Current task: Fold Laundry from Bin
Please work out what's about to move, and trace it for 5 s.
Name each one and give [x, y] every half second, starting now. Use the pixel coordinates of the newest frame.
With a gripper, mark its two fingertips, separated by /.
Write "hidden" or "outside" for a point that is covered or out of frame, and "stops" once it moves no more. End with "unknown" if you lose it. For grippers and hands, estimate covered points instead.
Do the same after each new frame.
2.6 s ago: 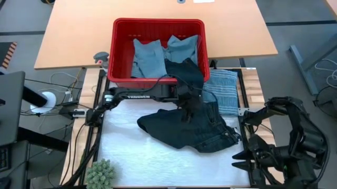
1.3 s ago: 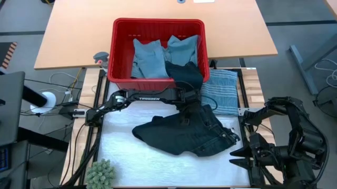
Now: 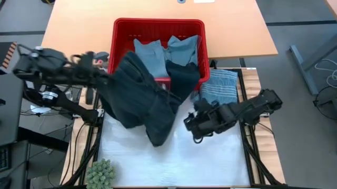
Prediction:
dark denim jeans: [147, 95] [138, 90] [137, 92] [136, 92] [135, 92] [136, 93] [143, 90] [143, 104] [133, 138] [134, 159] [141, 145]
robot's left gripper: [116, 78]/[116, 79] [102, 74]/[102, 74] [101, 81]/[101, 81] [102, 81]/[102, 81] [105, 81]/[105, 81] [106, 78]/[106, 79] [109, 75]/[108, 76] [74, 92]/[74, 92] [31, 148]/[30, 148] outside [98, 169]/[98, 170]
robot's right gripper: [188, 114]/[197, 109] [162, 117]/[169, 114] [167, 99]/[175, 96] [164, 96]/[169, 96] [154, 99]/[156, 99] [152, 97]/[152, 96] [172, 90]/[171, 89] [213, 129]/[212, 128] [246, 188]/[245, 187] outside outside

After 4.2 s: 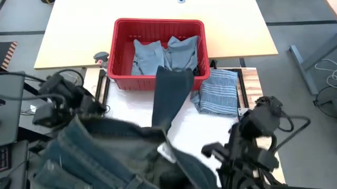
dark denim jeans: [131, 150] [137, 164] [143, 132] [150, 99] [152, 92] [155, 113] [155, 128] [154, 128] [154, 126] stops
robot's left gripper: [34, 182]/[33, 182] outside [137, 83]/[137, 83] [126, 58]/[127, 58] [125, 60]/[125, 60] [134, 99]/[134, 100] [137, 121]/[137, 121] [137, 123]/[137, 123] [135, 118]/[135, 118] [134, 111]/[134, 111] [121, 95]/[121, 94]
robot's right gripper: outside outside [201, 102]/[202, 101] [196, 54]/[197, 54] [201, 51]/[201, 51] [193, 87]/[193, 87] [187, 100]/[187, 99] [171, 92]/[171, 91] [153, 94]/[153, 93] [157, 87]/[156, 80] [184, 121]/[178, 111]

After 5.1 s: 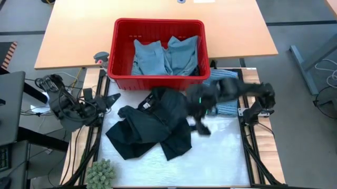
dark denim jeans: [152, 125] [152, 125] [152, 125] [152, 125] [152, 125] [154, 127] [157, 138] [160, 139] [162, 141] stops
robot's left gripper: [120, 94]/[120, 94] [112, 86]/[113, 86] [113, 88]/[113, 88] [113, 88]/[113, 89] [113, 88]/[113, 88] [113, 88]/[113, 88] [113, 88]/[113, 89] [123, 106]/[123, 108] [124, 125]/[126, 127] [132, 134]/[133, 137] [123, 124]/[124, 125]
robot's right gripper: [184, 135]/[178, 124] [159, 162]/[153, 152] [146, 169]/[142, 158] [144, 163]/[141, 153] [146, 151]/[145, 143] [151, 150]/[151, 150] [169, 152]/[169, 151] [202, 152]/[202, 151] [209, 159]/[210, 158] [213, 157]/[213, 156] [216, 161]/[217, 160]

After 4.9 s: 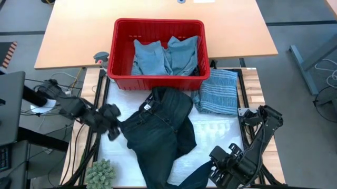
dark denim jeans: [163, 141] [163, 141] [163, 141] [163, 141] [164, 141] [164, 141] [167, 140] [160, 135] [156, 135] [160, 130] [169, 122]
robot's left gripper: [123, 124]/[123, 125] [121, 121]/[125, 125] [118, 123]/[125, 124] [118, 129]/[126, 127] [125, 133]/[132, 130] [127, 133]/[131, 131] [135, 127]/[135, 127] [128, 119]/[128, 119] [114, 115]/[115, 115] [120, 113]/[120, 112] [129, 100]/[129, 100]
robot's right gripper: [216, 161]/[217, 160] [216, 161]/[217, 160] [216, 161]/[217, 160] [216, 161]/[217, 160] [216, 161]/[217, 160] [216, 161]/[216, 160] [209, 153]/[209, 152] [194, 126]/[195, 125] [202, 134]/[202, 134] [211, 119]/[211, 118] [223, 84]/[224, 83]

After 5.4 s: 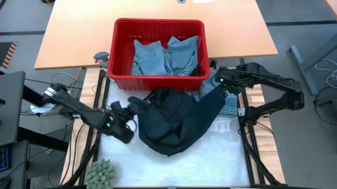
dark denim jeans: [176, 120] [175, 122] [172, 129] [179, 134] [182, 138] [184, 141] [183, 144] [182, 147] stops
robot's left gripper: [140, 103]/[140, 103] [146, 103]/[146, 103] [139, 103]/[139, 103] [124, 121]/[125, 121] [135, 145]/[135, 145] [136, 158]/[136, 158] [130, 158]/[133, 159] [126, 169]/[133, 173] [124, 163]/[130, 170] [133, 150]/[139, 155] [127, 133]/[134, 137]
robot's right gripper: [226, 83]/[226, 82] [219, 105]/[219, 104] [239, 134]/[240, 133] [266, 145]/[267, 145] [281, 146]/[282, 146] [284, 146]/[284, 145] [281, 145]/[282, 145] stops

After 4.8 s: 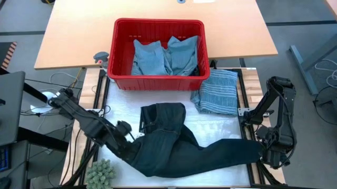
dark denim jeans: [182, 148] [181, 148] [181, 148] [181, 148] [182, 150] [180, 148] [173, 141] stops
robot's left gripper: [123, 143]/[130, 148] [132, 120]/[139, 123] [142, 104]/[148, 106] [144, 106]/[149, 110] [143, 115]/[145, 117] [140, 109]/[140, 109] [127, 97]/[128, 98] [120, 110]/[124, 113] [132, 118]/[136, 121] [132, 133]/[133, 133] [122, 144]/[122, 144]

